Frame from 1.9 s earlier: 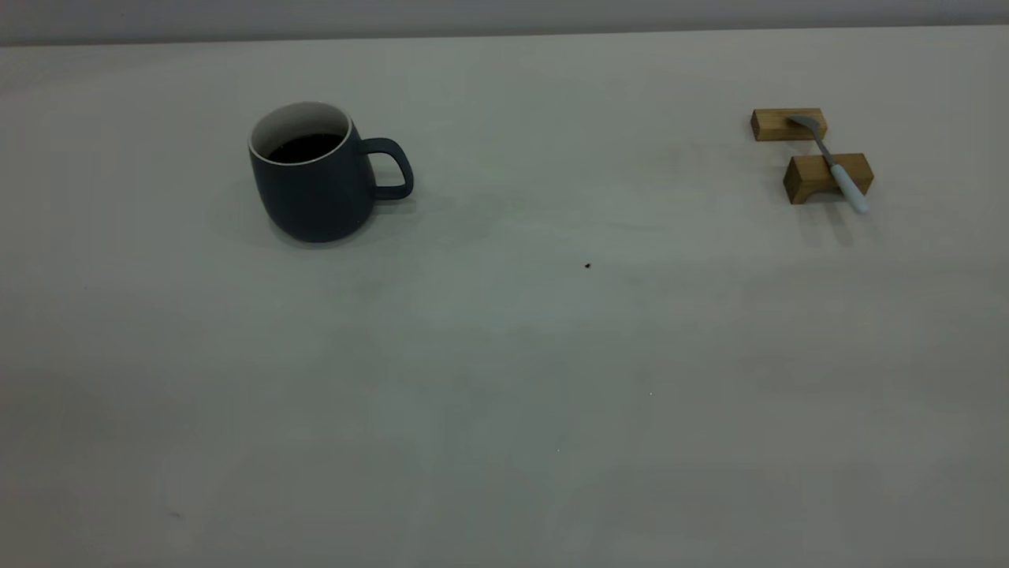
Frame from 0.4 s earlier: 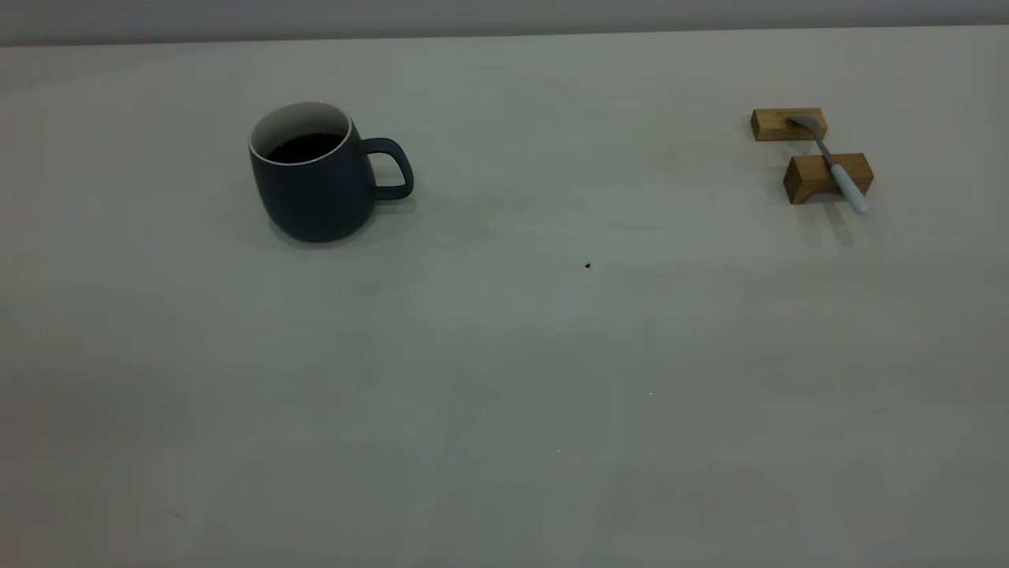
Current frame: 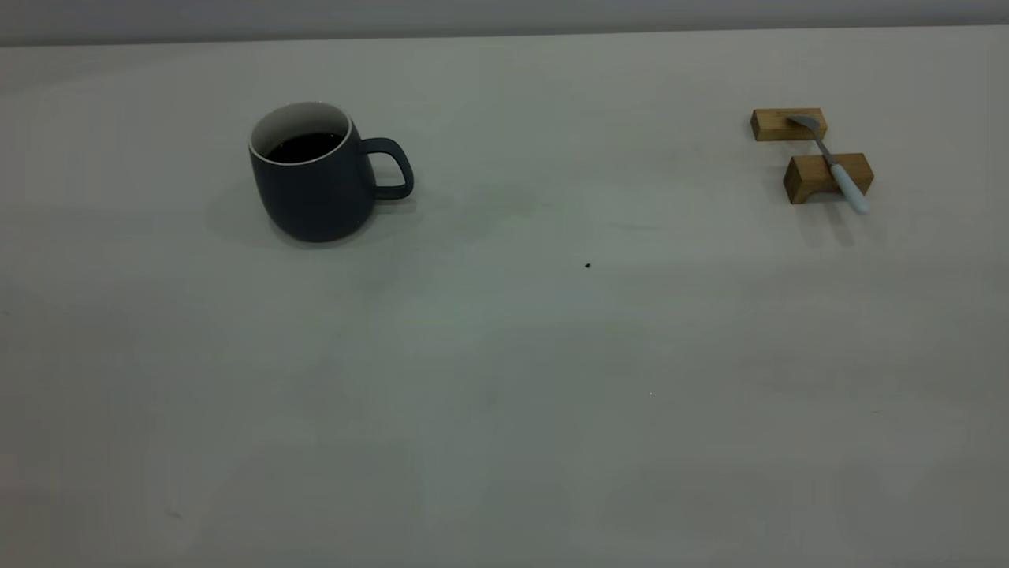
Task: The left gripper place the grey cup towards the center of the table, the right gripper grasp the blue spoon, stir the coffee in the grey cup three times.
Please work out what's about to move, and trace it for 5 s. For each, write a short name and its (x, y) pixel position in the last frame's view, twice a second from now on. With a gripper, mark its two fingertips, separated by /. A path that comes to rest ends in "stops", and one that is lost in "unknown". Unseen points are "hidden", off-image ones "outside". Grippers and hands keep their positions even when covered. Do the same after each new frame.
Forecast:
dark grey cup: (322, 172) (322, 172) (322, 172) (322, 172) (330, 169) (391, 169) (502, 166) (580, 169) (598, 174) stops
robot's left gripper: outside outside (73, 118)/(124, 134) (151, 113)/(160, 152) (233, 136)/(222, 183) (324, 140)/(312, 189) (440, 134)/(431, 187) (526, 128)/(523, 185) (484, 63)/(489, 118) outside outside

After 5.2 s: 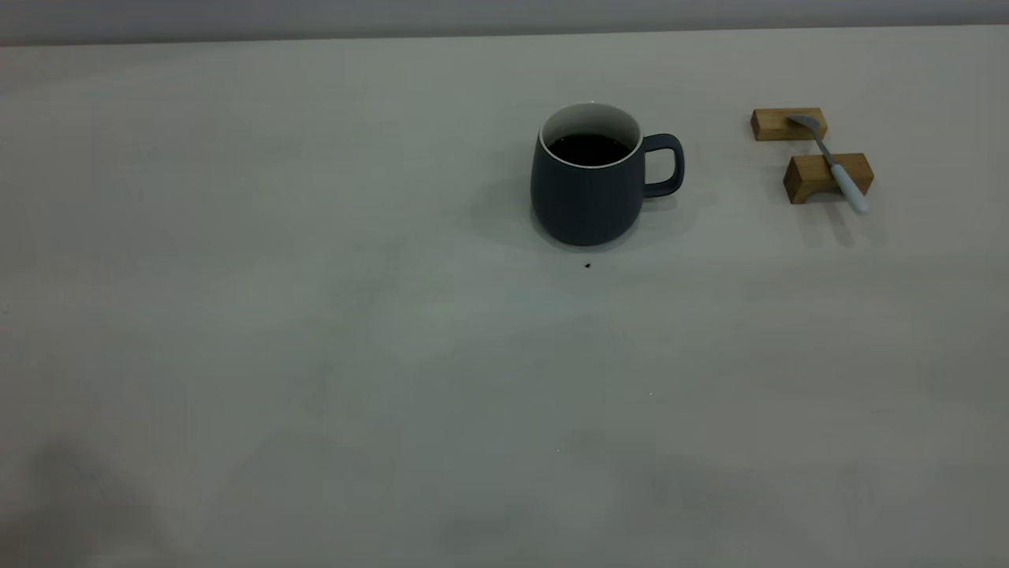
robot's right gripper: outside outside outside outside outside outside outside (927, 67)/(1005, 75) (855, 138)/(921, 138) (824, 184)/(885, 184) (813, 203)/(872, 202)

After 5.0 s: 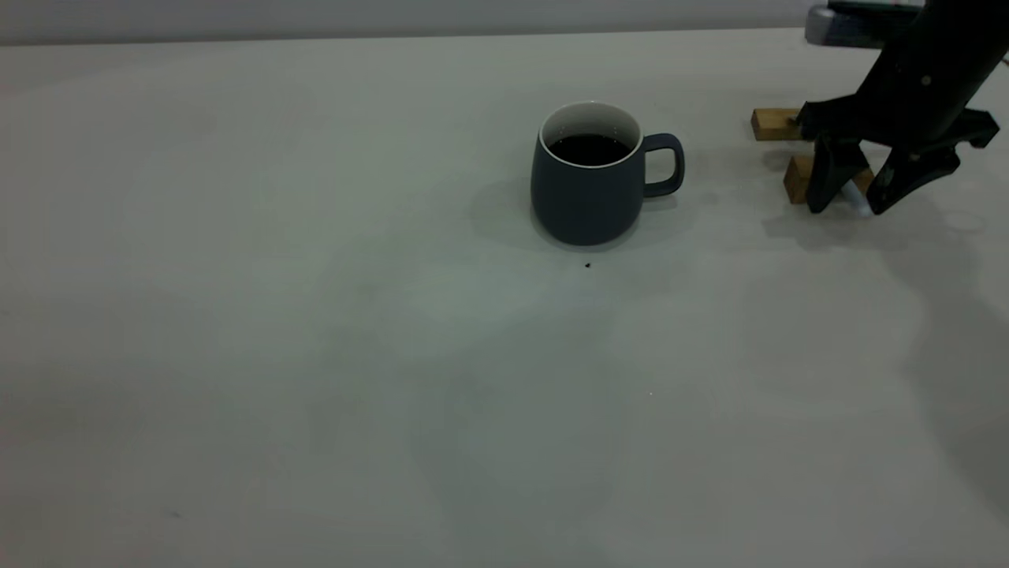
blue-handled spoon: (831, 163) (829, 162) (755, 114) (681, 65) (622, 27) (611, 25) (601, 81) (590, 87) (579, 92) (627, 115) (605, 106)
robot's right gripper: (813, 205)/(871, 205) (814, 217)/(864, 216) (837, 206)/(849, 206) (691, 105)/(702, 115) outside/(586, 17) outside (565, 20)/(563, 29) (563, 73)/(562, 83) (535, 38)/(534, 48) (601, 69)/(601, 79) (555, 70)/(555, 81)

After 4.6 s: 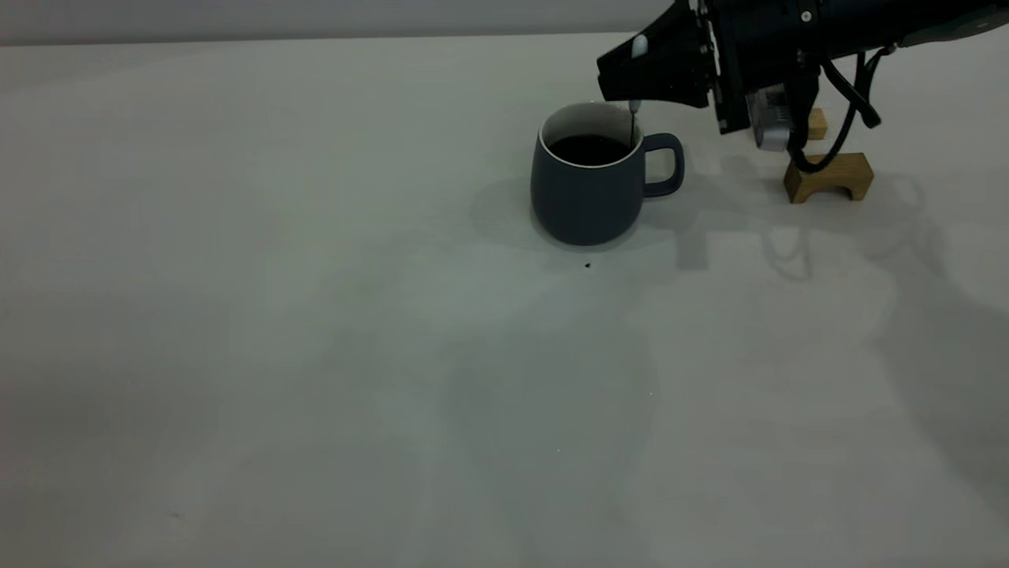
blue-handled spoon: (634, 118) (602, 104) (607, 112) (603, 123) (577, 119) (598, 128) (618, 136) (582, 128) (563, 133) stops
robot's right gripper: (603, 73)/(604, 84) (548, 59)/(548, 69) (579, 52)/(578, 62) (574, 110)/(576, 121) (541, 51)/(539, 61) (597, 77)/(597, 88) (603, 104)/(605, 115) (614, 74)/(638, 131) (743, 59)/(806, 97) outside outside

